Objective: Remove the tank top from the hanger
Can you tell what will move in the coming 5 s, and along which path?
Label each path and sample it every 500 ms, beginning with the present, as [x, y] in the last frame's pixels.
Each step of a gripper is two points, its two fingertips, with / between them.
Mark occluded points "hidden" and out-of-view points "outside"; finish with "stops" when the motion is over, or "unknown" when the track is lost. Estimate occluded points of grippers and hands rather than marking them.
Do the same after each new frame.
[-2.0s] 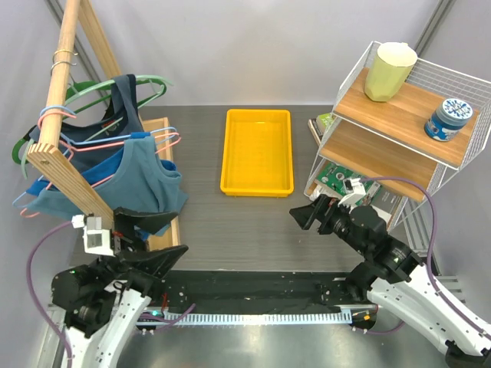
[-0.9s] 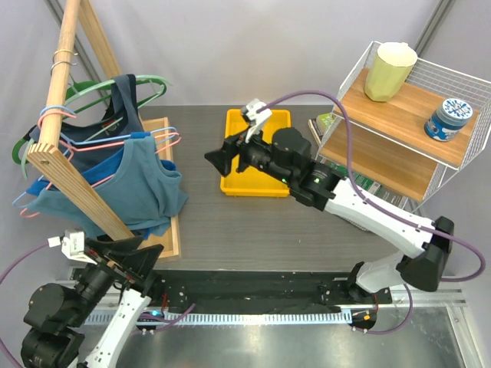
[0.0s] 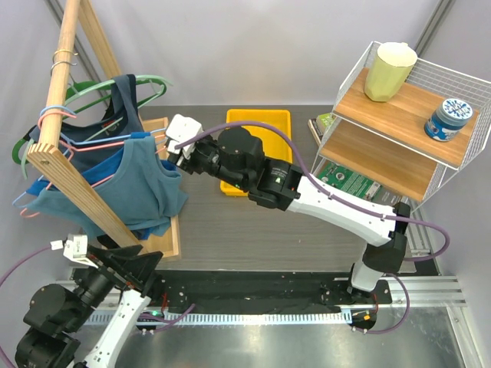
robot's right gripper: [169, 150]/[177, 134] [165, 158]/[167, 146] [164, 154]/[166, 141] [163, 132]/[166, 118] [162, 136]/[165, 121] [167, 138]/[171, 120] [166, 148]/[168, 131] [161, 148]/[162, 133] [160, 144]/[161, 133] [161, 141]/[161, 137] [157, 142]/[158, 136]

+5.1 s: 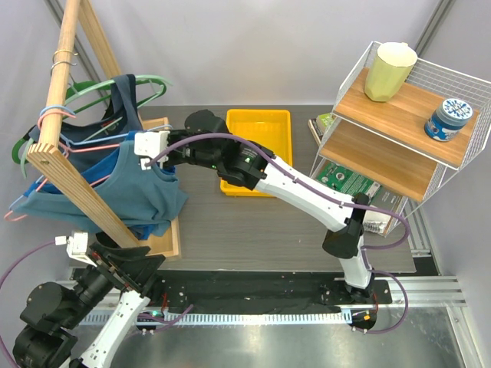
teal tank top: [119, 190] [114, 190] [110, 192] [108, 190] [106, 189] [114, 201] [124, 206] [148, 205] [167, 198] stops
pink wire hanger: [87, 163] [82, 158] [77, 158] [74, 155] [71, 152] [85, 175] [103, 177] [134, 173] [166, 168] [171, 167] [170, 167]
wooden clothes rack: [104, 130] [104, 130] [104, 130] [104, 130] [104, 130] [104, 130] [104, 130] [104, 130] [107, 125] [110, 121] [110, 120]
robot's left gripper: [150, 246]/[164, 253] [148, 247]/[161, 255] [148, 247]/[161, 255] [149, 248]/[161, 256] [150, 248]/[162, 256] [153, 248]/[163, 258] [158, 251]/[165, 266] [169, 240]/[171, 255] [175, 190]/[178, 190] [179, 170]/[185, 165] [155, 191]/[152, 205]
robot's right gripper: [156, 142]/[156, 136] [153, 142]/[153, 141] [153, 145]/[153, 145] [144, 143]/[144, 142] [137, 149]/[137, 148] [139, 169]/[139, 168] [166, 174]/[166, 174] [205, 180]/[206, 180] [239, 186]/[239, 185] [242, 188]/[242, 187] [237, 189]/[238, 188]

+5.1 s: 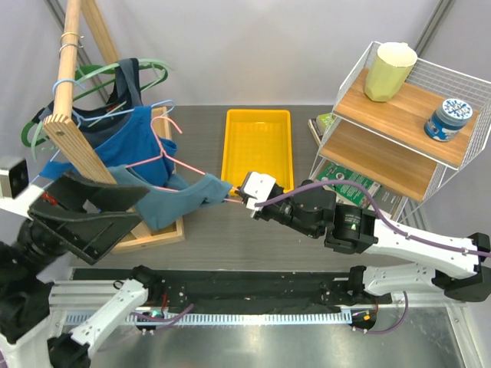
teal tank top: [169, 195] [173, 189] [178, 186] [185, 184] [186, 183] [184, 188] [183, 187] [178, 182] [171, 189] [175, 189] [177, 189]
pink wire hanger: [170, 167] [176, 159] [183, 153] [190, 150] [192, 150] [190, 156] [190, 159] [191, 163] [177, 174] [184, 182] [187, 182]
robot's left gripper: [151, 184]/[144, 206] [211, 105]/[205, 121] [253, 120]/[262, 134] [206, 154]/[224, 158] [212, 159]/[228, 154] [207, 159]/[217, 151] [222, 151]/[223, 151] [227, 161]/[228, 160] [210, 171]/[211, 171] [218, 179]/[218, 179] [220, 181]/[221, 181]
robot's right gripper: [238, 189]/[238, 188] [245, 182]/[245, 182] [250, 182]/[251, 182] [254, 180]/[254, 179] [255, 181]/[255, 180] [254, 186]/[254, 185] [255, 192]/[256, 191] [276, 208]/[285, 192] [246, 226]/[254, 203] [225, 227]/[230, 203] [223, 219]/[225, 209]

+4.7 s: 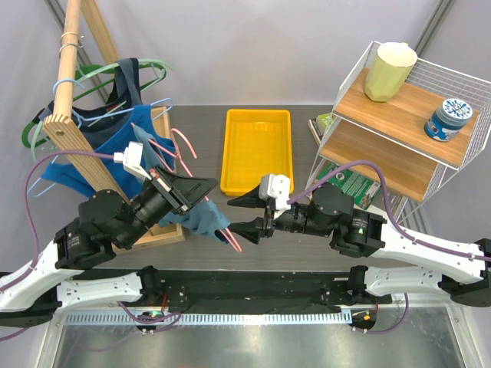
teal tank top: [176, 189] [177, 189] [189, 192] [200, 195] [209, 197] [213, 198] [218, 207] [221, 205] [222, 182] [222, 131] [244, 119]
pink wire hanger: [185, 182] [188, 182] [199, 175] [211, 167] [217, 172] [214, 195] [207, 206] [200, 219] [188, 229] [160, 223] [162, 220]
robot's left gripper: [218, 180]/[218, 180] [220, 180]/[221, 180] [222, 169]/[222, 169] [239, 154]/[239, 154] [257, 172]/[258, 172] [239, 205]/[239, 206] [233, 225]/[233, 225] [231, 235]/[231, 235] [211, 245]/[210, 245] [182, 236]/[182, 236] [191, 233]/[191, 234]
robot's right gripper: [224, 225]/[228, 202] [225, 214]/[225, 213] [259, 237]/[259, 237] [274, 271]/[274, 271] [248, 248]/[248, 247] [233, 244]/[243, 221] [212, 220]/[229, 191] [207, 185]/[213, 179] [220, 139]/[222, 138] [213, 75]/[215, 74] [238, 28]/[241, 26]

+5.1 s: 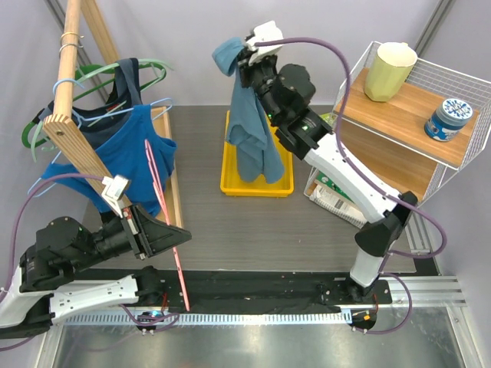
teal tank top: [251, 120] [257, 139] [259, 150] stops
pink wire hanger: [165, 219] [171, 219] [176, 218] [187, 215] [199, 204] [207, 193] [211, 186] [215, 178] [211, 176] [197, 182] [182, 183]
robot's left gripper: [193, 233]/[193, 233] [201, 233]/[201, 233] [202, 233]/[202, 233] [214, 227]/[215, 227] [227, 208]/[227, 208] [236, 185]/[236, 185] [238, 177]/[239, 177] [239, 175]/[239, 174] [230, 192]/[239, 183] [222, 226]/[228, 229] [200, 237]/[201, 246]
robot's right gripper: [238, 47]/[241, 46] [253, 103]/[255, 102] [253, 103]/[265, 99] [254, 145]/[281, 138] [263, 211]/[290, 199] [266, 253]/[276, 227] [252, 241]/[258, 227] [256, 222]/[256, 221] [267, 216]/[268, 215] [274, 228]/[275, 227] [242, 207]/[242, 207]

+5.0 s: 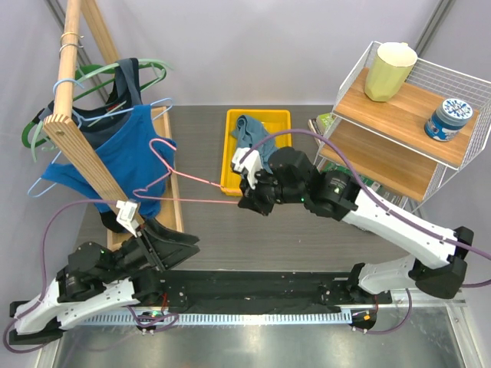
pink wire hanger: [181, 181] [147, 170] [130, 174] [104, 171] [81, 164] [63, 146] [62, 139] [73, 146] [80, 151] [89, 157] [102, 160]
robot's left gripper: [199, 238]/[200, 246] [200, 243]/[202, 251] stops
robot's right gripper: [240, 205]/[241, 204] [210, 182]/[211, 181] [191, 177]/[191, 176] [174, 173]/[174, 172] [151, 172]/[151, 171] [144, 167]/[144, 166] [143, 160]/[143, 159] [160, 170]/[160, 169] [163, 176]/[163, 175] [167, 183]/[167, 182] [173, 207]/[173, 186]

